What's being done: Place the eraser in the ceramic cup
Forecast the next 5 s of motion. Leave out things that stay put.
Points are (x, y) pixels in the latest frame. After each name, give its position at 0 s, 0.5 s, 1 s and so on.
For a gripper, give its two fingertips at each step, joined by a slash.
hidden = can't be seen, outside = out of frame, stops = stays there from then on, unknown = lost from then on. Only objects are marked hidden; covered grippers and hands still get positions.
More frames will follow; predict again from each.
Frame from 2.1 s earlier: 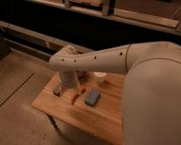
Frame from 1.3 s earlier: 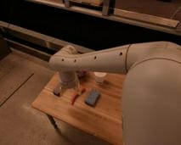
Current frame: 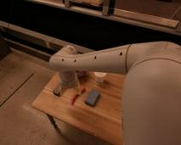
robot's right gripper: (62, 96)/(80, 94) (62, 96)/(80, 94) (61, 93)/(78, 91) (61, 83)/(77, 84) (60, 82)/(76, 85) (54, 86)/(70, 86) (53, 81)/(69, 82) (45, 79)/(61, 80) (55, 75)/(70, 75) (55, 81)/(70, 82) (54, 87)/(67, 90)

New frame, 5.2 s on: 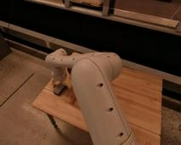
grey rectangular eraser: (61, 88) (59, 85) (58, 83) (58, 79) (62, 75) (65, 71) (65, 70) (65, 71) (73, 64) (82, 57) (90, 50)
robot's right gripper: (58, 86)/(66, 88) (61, 84)/(62, 84) (59, 81)/(60, 81) (65, 73)/(66, 73) (66, 72)/(67, 72) (70, 66)/(71, 66) (69, 66)/(70, 67) (69, 66)/(70, 66) (64, 56)/(65, 56) (77, 47)/(78, 48) (97, 49)/(97, 50)

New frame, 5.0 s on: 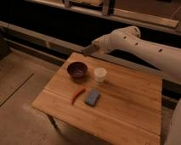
grey rectangular eraser: (90, 50) (91, 50) (90, 50) (90, 50) (91, 51) (94, 52) (98, 53) (102, 53) stops
robot's right gripper: (97, 49)/(97, 50) (96, 49)/(97, 50) (96, 49)/(97, 50) (96, 49)/(97, 50) (96, 49)/(97, 50) (103, 52)/(104, 53) (104, 47)/(105, 47) (103, 44)/(104, 44) stops

